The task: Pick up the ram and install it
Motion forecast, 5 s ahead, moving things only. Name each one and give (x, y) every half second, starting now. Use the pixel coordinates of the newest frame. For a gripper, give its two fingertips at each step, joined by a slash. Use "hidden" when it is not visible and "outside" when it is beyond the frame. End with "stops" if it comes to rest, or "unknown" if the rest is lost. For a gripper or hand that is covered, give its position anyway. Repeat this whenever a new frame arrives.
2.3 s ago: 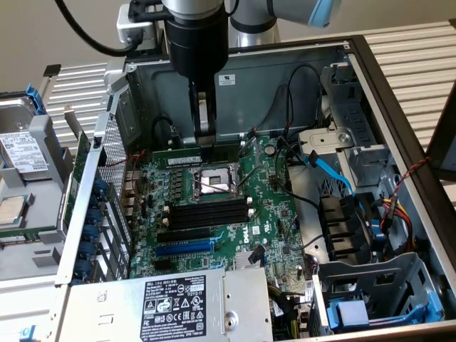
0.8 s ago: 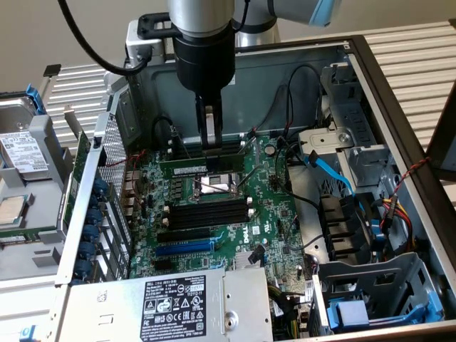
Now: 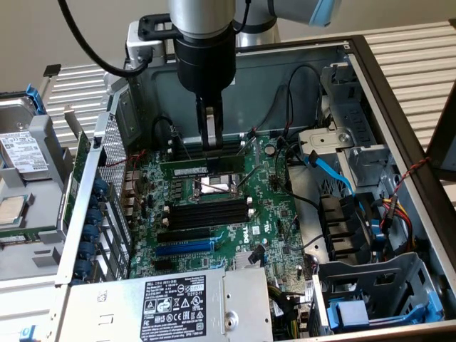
green RAM stick: (202, 168) (203, 169) (204, 169) (204, 172) (204, 175) (204, 178) (205, 181) (206, 185) (207, 187) stops
black robot gripper: (214, 172)/(213, 168) (214, 173)/(214, 169) (215, 174)/(214, 170) (216, 177)/(215, 173) (216, 180)/(216, 176) (217, 183)/(216, 178) (218, 185)/(218, 181) (219, 189)/(218, 185) (219, 192)/(219, 187) stops

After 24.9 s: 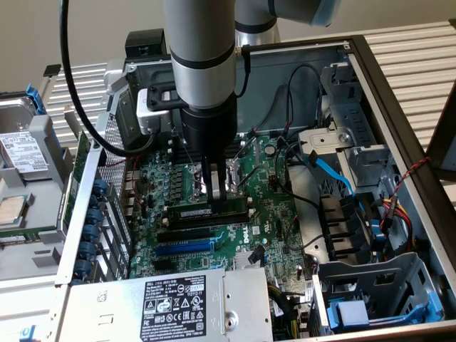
black robot gripper: (217, 213)/(217, 209) (217, 214)/(216, 210) (217, 215)/(216, 210) (217, 215)/(216, 210) (217, 215)/(216, 210) (217, 216)/(216, 209) (217, 217)/(216, 208) (217, 218)/(216, 207) (217, 218)/(215, 205) (217, 218)/(215, 201) (217, 218)/(214, 199)

